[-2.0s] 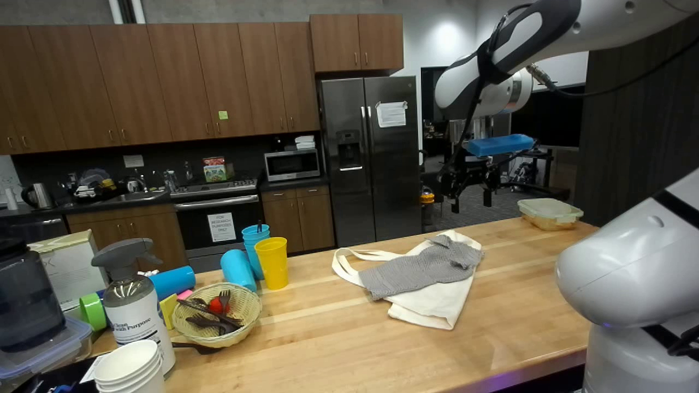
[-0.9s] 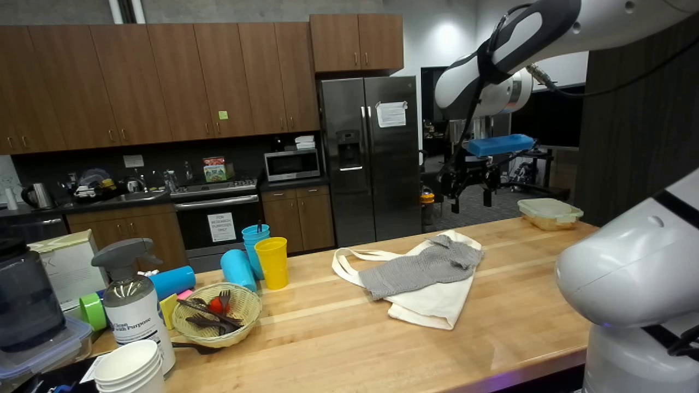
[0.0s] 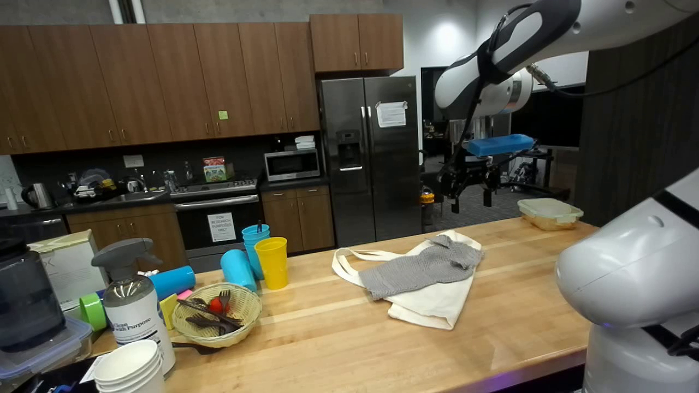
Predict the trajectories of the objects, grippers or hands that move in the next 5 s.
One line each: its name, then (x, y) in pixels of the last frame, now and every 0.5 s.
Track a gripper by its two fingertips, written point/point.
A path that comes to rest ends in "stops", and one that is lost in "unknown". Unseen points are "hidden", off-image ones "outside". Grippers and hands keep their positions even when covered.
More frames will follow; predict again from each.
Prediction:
gripper: (486, 208)/(457, 214) (486, 208)/(457, 214) (486, 208)/(457, 214) (486, 208)/(457, 214) (484, 210)/(455, 217) (464, 225)/(435, 239) (453, 236)/(425, 254) (454, 236)/(426, 254) (454, 236)/(426, 254) (451, 237)/(422, 255) (432, 226)/(403, 242)

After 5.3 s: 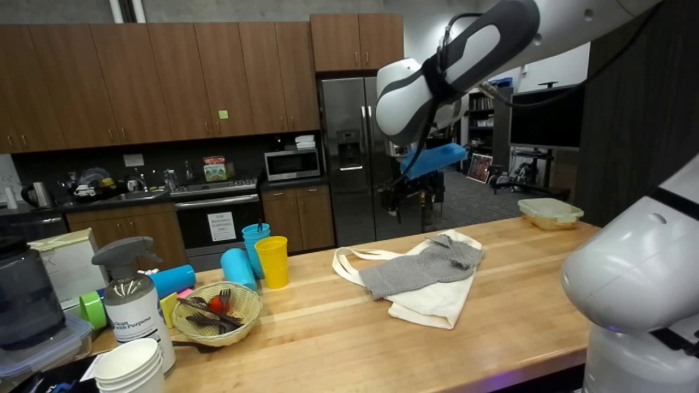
gripper: (428, 211)/(399, 224) (431, 195)/(405, 206) (418, 216)/(393, 228) (415, 217)/(390, 229) (428, 240)/(403, 249) (442, 249)/(416, 254) (435, 250)/(418, 253) (429, 240)/(428, 240) (441, 230)/(439, 231) (447, 230)/(439, 232) (447, 230)/(439, 232)

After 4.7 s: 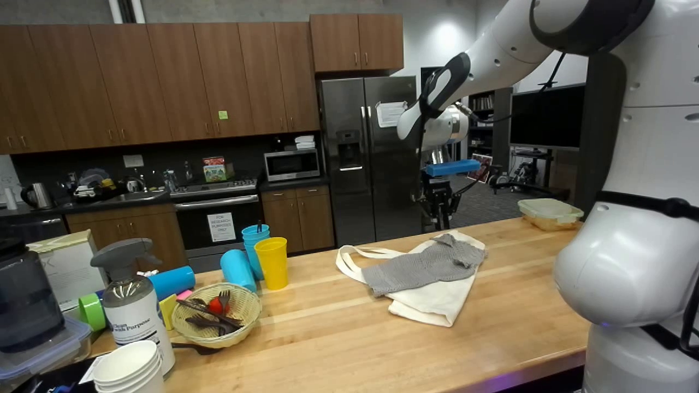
gripper: (447, 230)/(439, 232) (447, 230)/(439, 232) (447, 232)/(432, 234) (444, 231)/(416, 233) (450, 244)/(421, 241) (444, 253)/(421, 248) (435, 243)/(428, 241) (434, 233)/(433, 233) (439, 233)/(430, 231) (446, 236)/(424, 229) (453, 232)/(428, 222)

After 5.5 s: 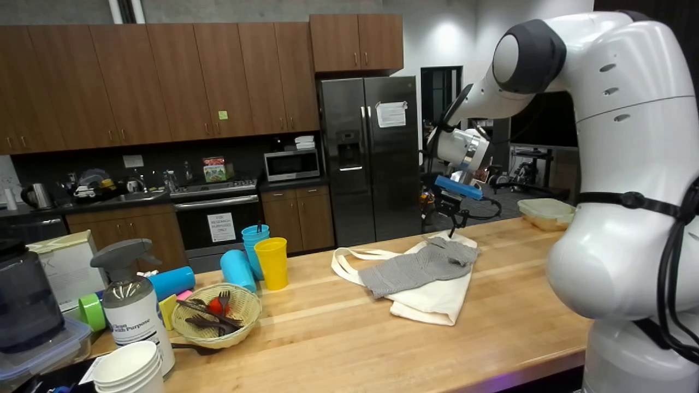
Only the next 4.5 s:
cream canvas tote bag: (421, 276) (421, 276) (420, 277) (417, 280) (415, 284) (426, 278) (446, 268) (463, 258) stops
gray knitted cloth: (422, 269) (422, 269) (420, 269) (418, 270) (418, 273) (429, 267) (445, 258) (462, 249) stops
gripper: (449, 238)/(424, 227) (451, 243)/(427, 233) (447, 240)/(436, 235) (442, 237)/(441, 237) (448, 239)/(446, 238) (458, 231)/(457, 230) (473, 221)/(472, 221) (489, 215)/(488, 214) (485, 219)/(484, 218) (488, 222)/(481, 217)

